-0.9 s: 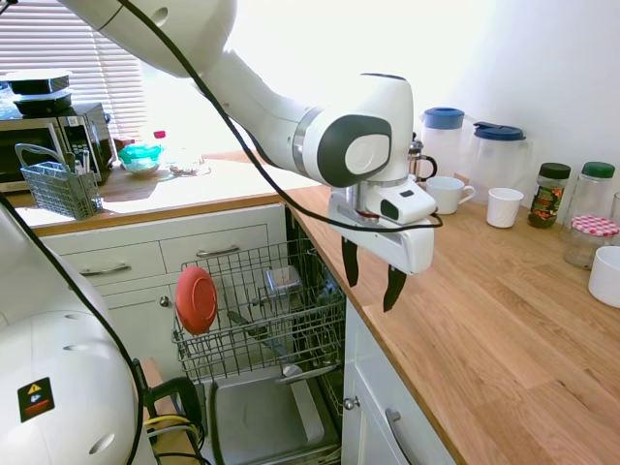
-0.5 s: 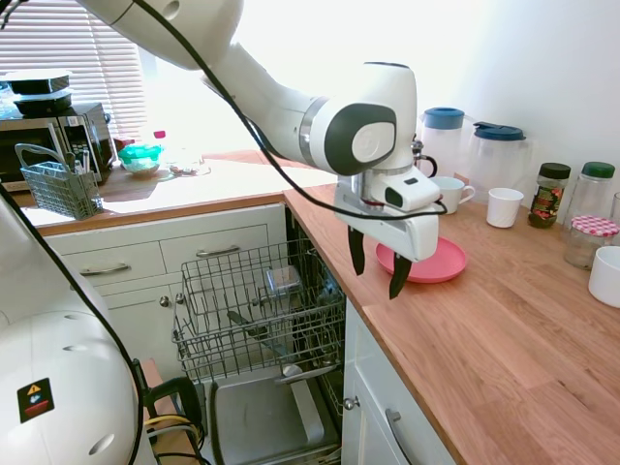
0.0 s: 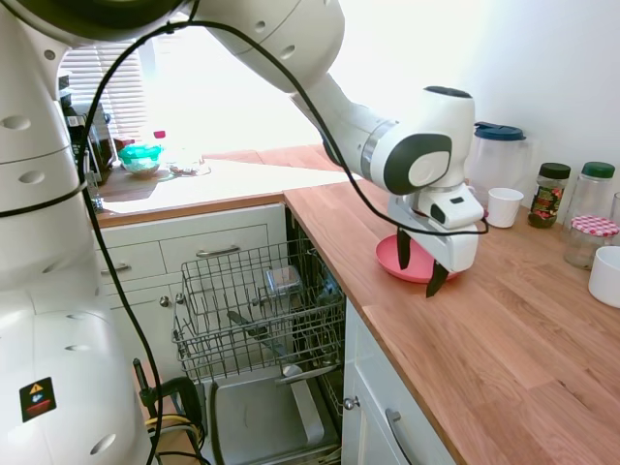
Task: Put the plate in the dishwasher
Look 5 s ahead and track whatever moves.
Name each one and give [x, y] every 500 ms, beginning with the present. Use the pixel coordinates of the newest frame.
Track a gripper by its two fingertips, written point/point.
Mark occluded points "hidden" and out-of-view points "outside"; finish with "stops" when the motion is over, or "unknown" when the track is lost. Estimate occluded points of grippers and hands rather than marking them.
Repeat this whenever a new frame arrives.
pink plastic plate: [420, 259] [418, 258] [416, 257] [414, 256] [412, 254] [401, 245] [360, 207] [317, 174] [259, 213] [240, 247] [237, 277]
robot gripper: [404, 269]/[428, 296] [412, 268]/[431, 292] [420, 267]/[434, 288] [427, 266]/[437, 284] [430, 267]/[436, 280] [424, 258]/[427, 265] [381, 204]/[384, 207] [336, 156]/[340, 154] [265, 187]/[269, 185] [241, 218]/[246, 216] [234, 247]/[240, 246]

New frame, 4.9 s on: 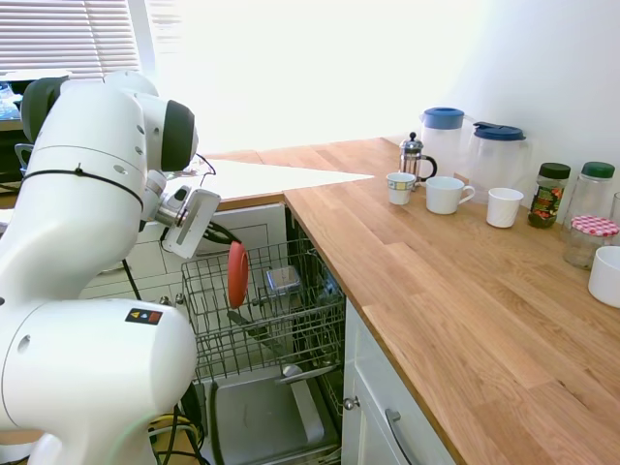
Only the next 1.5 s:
pink plastic plate: [237, 274] [233, 292] [231, 294] [224, 296]
robot gripper: [235, 244]/[241, 243] [228, 262]/[233, 260] [222, 268]/[230, 265] [206, 280]/[220, 271]

